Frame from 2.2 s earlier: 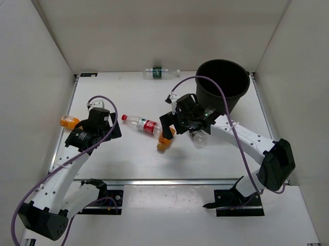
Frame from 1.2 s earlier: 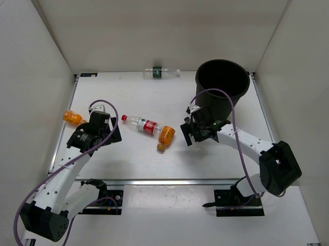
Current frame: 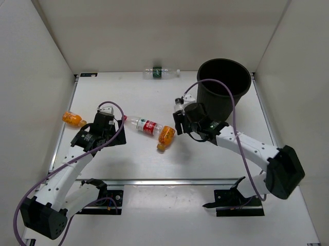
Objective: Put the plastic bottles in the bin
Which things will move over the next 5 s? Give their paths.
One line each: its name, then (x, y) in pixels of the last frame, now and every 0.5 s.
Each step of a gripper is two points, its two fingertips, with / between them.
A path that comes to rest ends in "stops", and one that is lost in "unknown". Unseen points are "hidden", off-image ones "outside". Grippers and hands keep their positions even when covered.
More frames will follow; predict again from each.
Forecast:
clear bottle with black cap: (183, 114) (219, 65) hidden hidden hidden hidden hidden hidden hidden hidden hidden
orange juice bottle: (74, 119) (74, 119) (75, 120) (75, 120) (75, 120) (77, 120) (105, 108) (133, 100) (143, 101) (146, 101) (155, 98)
robot's left gripper: (105, 141)/(124, 139) (104, 141)/(123, 138) (77, 127)/(94, 117) (61, 129)/(74, 116) (61, 122)/(72, 110) (68, 122)/(77, 113) (93, 105)/(103, 97) (127, 97)/(138, 92) (136, 101)/(145, 97) (141, 103)/(149, 100) (139, 104)/(150, 101)
robot's right gripper: (177, 126)/(187, 122) (207, 75)/(219, 75) (212, 85)/(232, 86) (201, 84)/(222, 79) (190, 90)/(209, 83) (190, 95)/(209, 88) (172, 110)/(188, 102) (156, 112)/(166, 108) (145, 117)/(153, 114) (144, 116)/(147, 111) (146, 115)/(148, 112)

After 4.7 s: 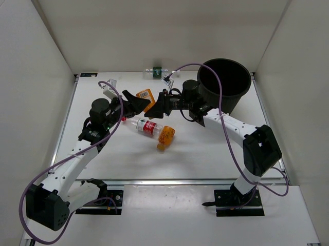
orange juice bottle: (148, 102) (160, 95) (216, 78) hidden hidden hidden hidden hidden hidden hidden hidden
orange juice bottle: (166, 138) (166, 138) (166, 138) (166, 138) (166, 138) (166, 138) (172, 129) (212, 84) (227, 84) hidden (227, 96)
robot's left gripper: (142, 103)/(150, 100) (133, 102)/(145, 99) (114, 123)/(130, 116) (109, 131)/(126, 124) (105, 131)/(122, 124) (103, 138)/(120, 132) (105, 138)/(122, 132) (113, 138)/(130, 132) (124, 129)/(140, 123) (114, 127)/(129, 120) (104, 134)/(121, 126)
robot's right gripper: (144, 115)/(147, 112) (153, 111)/(156, 109) (213, 76)/(223, 77) (209, 74)/(230, 73) (160, 122)/(177, 117) (160, 136)/(175, 136) (165, 131)/(176, 131) (200, 75)/(214, 76) (222, 71)/(241, 72) (184, 78)/(204, 71) (149, 126)/(158, 113)

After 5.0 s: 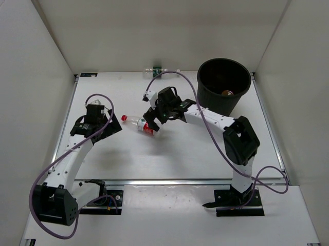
clear bottle with red label: (142, 125) (141, 124) (149, 97) (219, 72) (218, 83) (216, 85) stops
robot's left gripper: (104, 136)/(120, 128) (97, 146)/(114, 138) (100, 130)/(118, 124) (121, 122)/(138, 120) (135, 118)/(151, 116) (140, 87)/(155, 94) (148, 72)/(160, 80) (150, 63)/(164, 68) (151, 66)/(164, 67) (152, 76)/(165, 78) (147, 66)/(160, 64)
robot's right gripper: (148, 127)/(157, 115) (144, 132)/(151, 122) (152, 109)/(157, 104) (221, 74)/(230, 73) (217, 83)/(236, 82) (215, 81)/(233, 78) (221, 83)/(234, 81) (227, 81)/(236, 81) (226, 78)/(232, 81) (229, 78)/(234, 82) (229, 80)/(236, 83)

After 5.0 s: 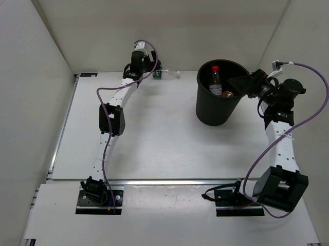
clear bottle with green label: (161, 74) (161, 71) (174, 86) (174, 98) (165, 118) (151, 134) (136, 149) (105, 162) (89, 176) (87, 180) (88, 180)
robot's left gripper: (147, 64)/(160, 62) (142, 66)/(153, 60) (156, 77)/(168, 74) (161, 84)/(174, 85) (154, 102)/(167, 103) (143, 108)/(158, 107) (100, 106)/(115, 96) (75, 135)/(92, 122) (60, 138)/(79, 123) (67, 135)/(87, 123) (72, 152)/(89, 138)
robot's right gripper: (229, 80)/(236, 83) (228, 76)/(235, 81) (230, 77)/(236, 82) (232, 81)/(238, 86) (208, 68)/(224, 65) (179, 105)/(192, 96) (146, 149)/(153, 136) (111, 162)/(119, 147) (95, 163)/(106, 150) (92, 169)/(100, 153) (125, 142)/(136, 130)

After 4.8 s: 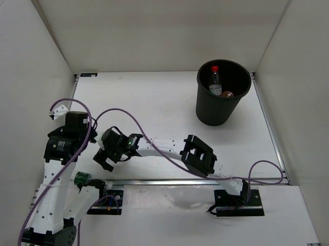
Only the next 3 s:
orange juice bottle: (227, 97) hidden hidden hidden (234, 95) stops
clear bottle with red label: (216, 85) (223, 83) (231, 84) (234, 87) (228, 88) stops
black bin: (223, 91) (231, 90) (235, 90) (233, 90) stops
robot's left gripper: (69, 145)/(88, 132) (83, 167)/(97, 152) (87, 177)/(98, 162) (91, 177)/(105, 164) (82, 171)/(92, 155) (78, 163)/(88, 147) (95, 135)/(113, 130)
robot's right gripper: (104, 167)/(112, 152) (162, 106)/(176, 100) (200, 85)/(216, 84) (182, 95)/(198, 90) (166, 115)/(181, 107) (171, 120)/(185, 111) (185, 129)/(201, 122)

